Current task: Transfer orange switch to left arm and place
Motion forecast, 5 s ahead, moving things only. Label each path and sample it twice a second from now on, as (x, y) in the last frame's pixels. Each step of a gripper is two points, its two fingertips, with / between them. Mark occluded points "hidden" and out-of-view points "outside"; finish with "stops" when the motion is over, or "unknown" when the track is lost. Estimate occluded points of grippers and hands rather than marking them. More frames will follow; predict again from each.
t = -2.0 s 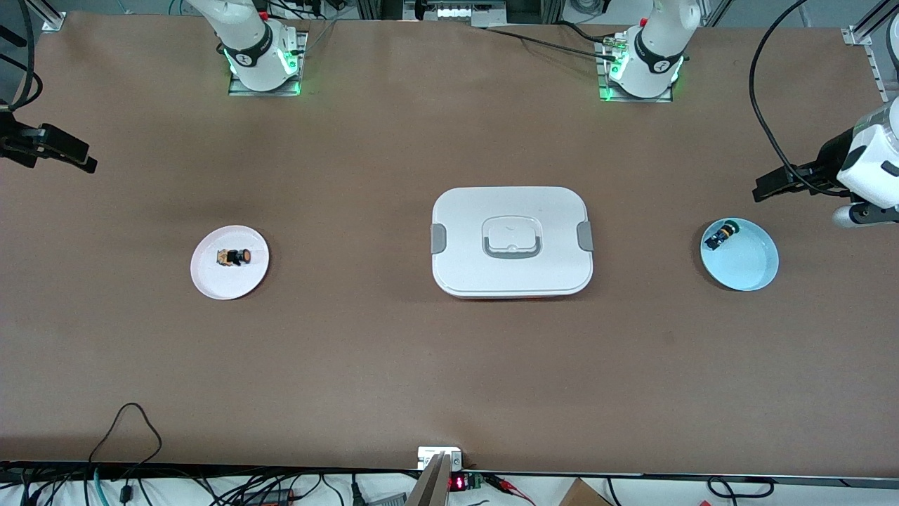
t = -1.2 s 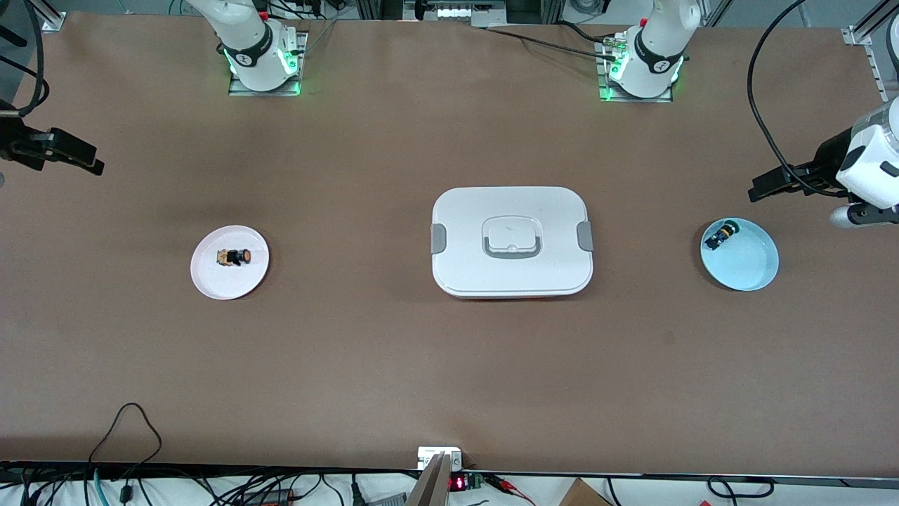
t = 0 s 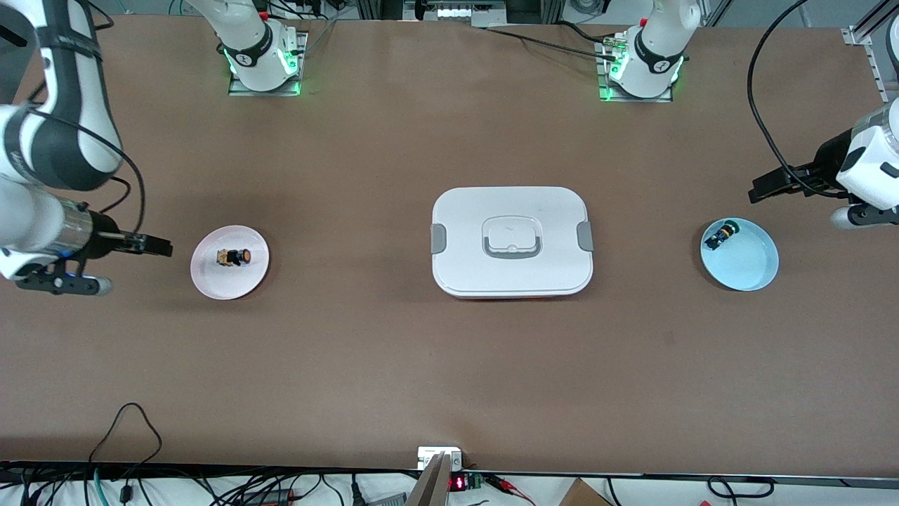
orange and black switch: (233, 257) (233, 257) (233, 257) (233, 257) (234, 256) (234, 254) (231, 251) (228, 248) (269, 226) (313, 202) (346, 194)
robot's left gripper: (752, 198)/(801, 192) (755, 198)/(805, 193) (761, 196)/(812, 190) (772, 185)/(826, 180) (771, 186)/(824, 181) (770, 187)/(823, 181) (770, 187)/(823, 182) (768, 189)/(821, 183) (757, 191)/(810, 187) (718, 192)/(752, 192) (650, 183)/(661, 181)
robot's right gripper: (121, 247)/(166, 252) (167, 261)/(207, 265) (197, 264)/(234, 264) (205, 266)/(241, 262) (212, 262)/(247, 258) (221, 260)/(247, 256) (209, 267)/(237, 262) (203, 262)/(233, 243) (261, 244)/(282, 209) (314, 228)/(319, 184) (358, 215)/(355, 168)

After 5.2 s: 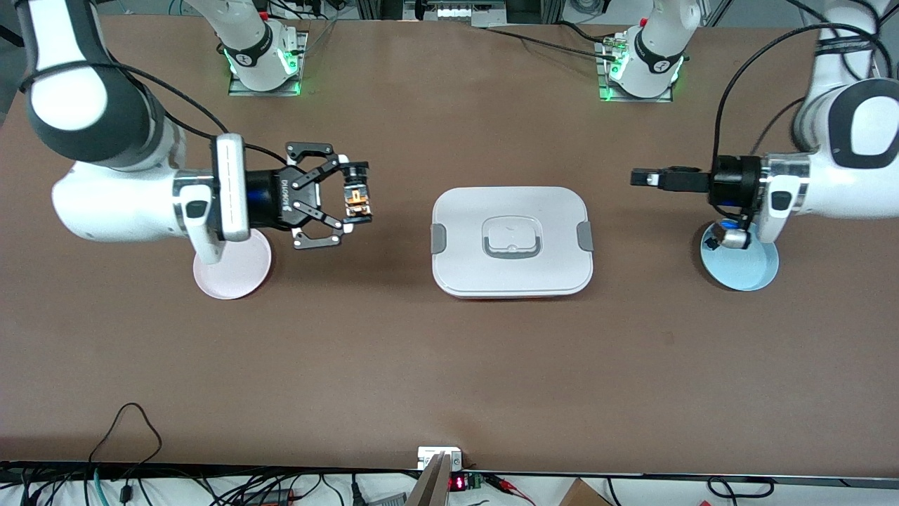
orange and black switch: (357, 194) (421, 201) (458, 198) (465, 197) (467, 197) (466, 197) (464, 199) (465, 201) (475, 207) (515, 218) (592, 221)
robot's left gripper: (629, 177)/(630, 175) (515, 181)/(513, 175) (491, 179)/(485, 172) (466, 183)/(462, 175) (467, 193)/(462, 185) (462, 194)/(460, 189) (457, 196)/(456, 193) (458, 196)/(457, 194) (462, 200)/(461, 198) (498, 213)/(501, 212) (579, 215)/(590, 216)
robot's right gripper: (373, 218)/(369, 171) (446, 227)/(447, 181) (467, 224)/(469, 178) (479, 220)/(481, 174) (478, 221)/(480, 175) (476, 223)/(479, 177) (474, 225)/(477, 179) (472, 228)/(475, 177) (466, 231)/(470, 170) (419, 231)/(421, 171) (327, 219)/(317, 162)

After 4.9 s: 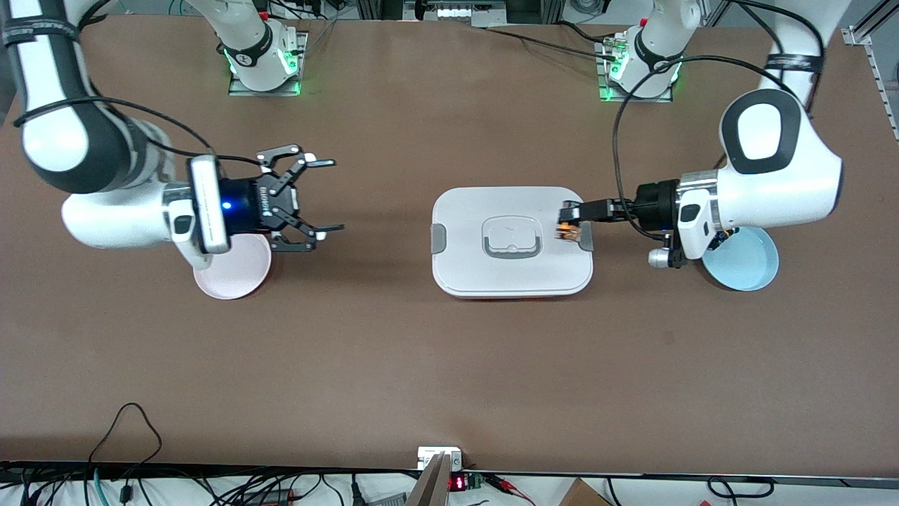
orange and black switch: (569, 221) (666, 221) (722, 229) (743, 239) (755, 247) (755, 252) stops
robot's left gripper: (558, 215)/(567, 217) (653, 215)/(669, 215) (736, 221)/(756, 219) (757, 238)/(775, 236) (745, 242)/(762, 240) (747, 250)/(764, 248) (743, 255)/(765, 253) (762, 271)/(801, 267) (771, 243)/(822, 243) (758, 207)/(813, 208) (758, 204)/(810, 203)
robot's right gripper: (345, 225)/(337, 166) (300, 211)/(288, 158) (270, 209)/(275, 172) (205, 207)/(236, 191) (127, 214)/(177, 212) (39, 215)/(98, 219) (26, 201)/(85, 208) (40, 173)/(97, 178) (35, 174)/(93, 179) (40, 175)/(98, 179) (45, 176)/(103, 179)

